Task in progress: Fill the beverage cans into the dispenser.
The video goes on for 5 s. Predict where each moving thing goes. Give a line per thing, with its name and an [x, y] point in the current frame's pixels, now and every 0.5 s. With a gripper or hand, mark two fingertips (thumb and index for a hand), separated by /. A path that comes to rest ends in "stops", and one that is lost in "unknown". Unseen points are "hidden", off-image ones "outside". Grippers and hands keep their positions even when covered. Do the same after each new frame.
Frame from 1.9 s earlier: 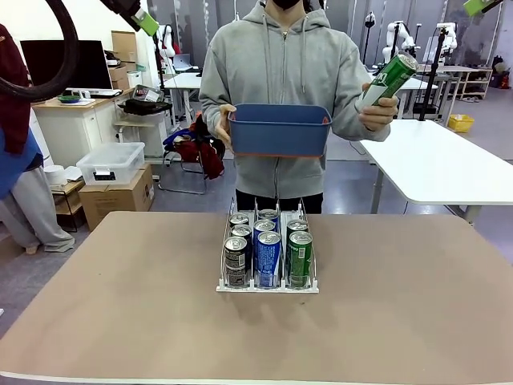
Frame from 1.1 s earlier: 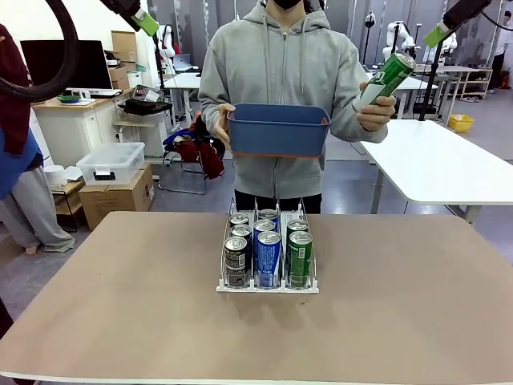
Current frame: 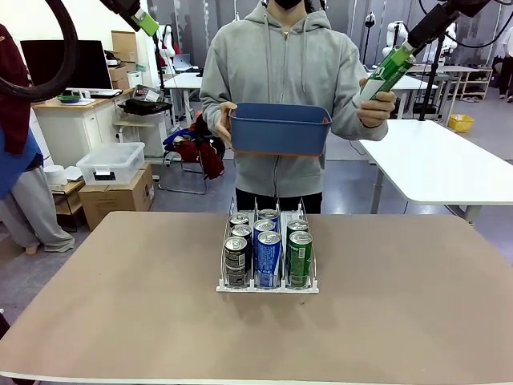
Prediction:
blue plastic bin: [280, 129] [279, 130] [278, 131] [279, 132] [280, 132] [281, 132] [282, 132] [278, 132] [274, 132] [269, 133] [274, 133]
hand on the left: [236, 107]/[232, 140] [236, 107]/[231, 141] [236, 108]/[231, 142] [236, 108]/[231, 142] [237, 108]/[232, 142] [238, 108]/[232, 142] [239, 108]/[233, 142] [235, 109]/[230, 143] [230, 110]/[225, 144] [225, 113]/[221, 146] [229, 112]/[226, 147]
hand on the right: [362, 81]/[377, 95] [362, 81]/[377, 95] [362, 82]/[377, 95] [362, 81]/[378, 95] [363, 81]/[378, 96] [363, 82]/[379, 96] [363, 82]/[379, 96] [367, 78]/[391, 100] [371, 72]/[407, 104] [377, 74]/[422, 111] [352, 107]/[365, 140]
robot's right gripper: [407, 58]/[395, 62] [399, 65]/[387, 69] [395, 69]/[383, 72] [392, 71]/[383, 73] [387, 75]/[385, 76] stops

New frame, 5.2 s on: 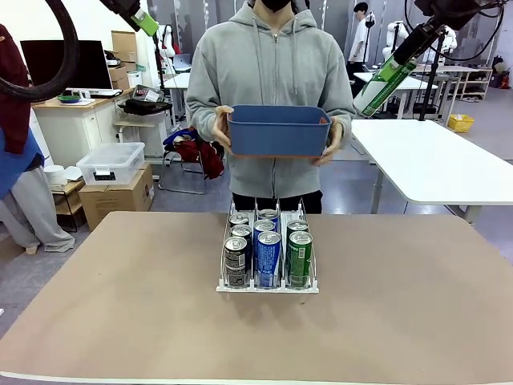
green beverage can: [385, 86] [398, 99] [390, 149] [384, 190] [383, 191] [367, 193] [348, 201] [333, 221] [324, 240] [318, 253] [314, 257]
blue plastic bin: [278, 131] [287, 128] [288, 128] [289, 130] [289, 132] stops
hand on the left: [233, 110]/[231, 144] [242, 111]/[240, 142] [243, 111]/[242, 143] stops
hand on the right: [332, 118]/[323, 155] [338, 111]/[333, 144] [342, 108]/[334, 144] [341, 108]/[335, 145] [332, 114]/[334, 147] stops
robot's right gripper: [390, 76]/[383, 78] [404, 90]/[392, 92] [407, 152]/[391, 157] [386, 178]/[376, 187] [387, 179]/[377, 187] [372, 178]/[359, 187] [352, 188]/[337, 200] [337, 210]/[324, 226] [327, 228]/[315, 244] [322, 240]/[311, 257] [315, 244]/[304, 260]

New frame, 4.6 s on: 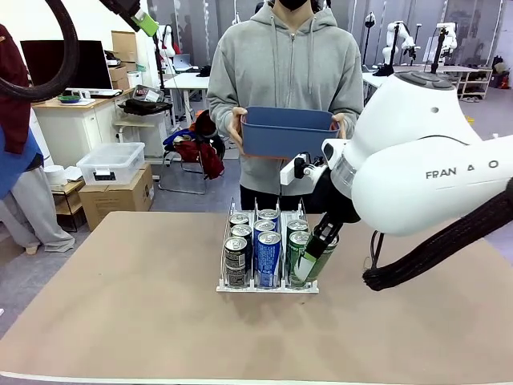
green beverage can: [317, 256] [314, 258] [309, 257] [303, 251] [299, 250] [300, 250] [313, 252] [310, 254] [307, 257] [303, 259] [300, 261]
green beverage can: [299, 260] [299, 260] [299, 257] [298, 249] [298, 246] stops
green beverage can: [297, 245] [297, 245] [296, 242] [296, 237] stops
robot's right gripper: [321, 242]/[310, 258] [315, 245]/[304, 261] [314, 245]/[303, 261] [307, 234]/[295, 248] [300, 231]/[289, 245] [303, 233]/[291, 244] [322, 239]/[310, 249] [317, 237]/[305, 248] [312, 242]/[300, 253] [313, 245]/[298, 259] [319, 231]/[300, 247]

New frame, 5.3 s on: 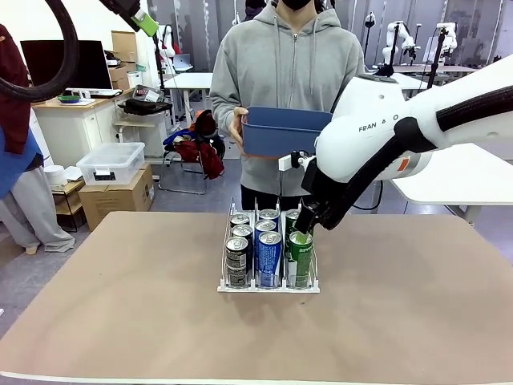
robot's right gripper: [321, 226]/[301, 241] [321, 228]/[301, 244] [324, 204]/[305, 220] [376, 139]/[362, 152] [409, 62]/[395, 71] [418, 20]/[400, 23] [420, 10]/[401, 12] stops

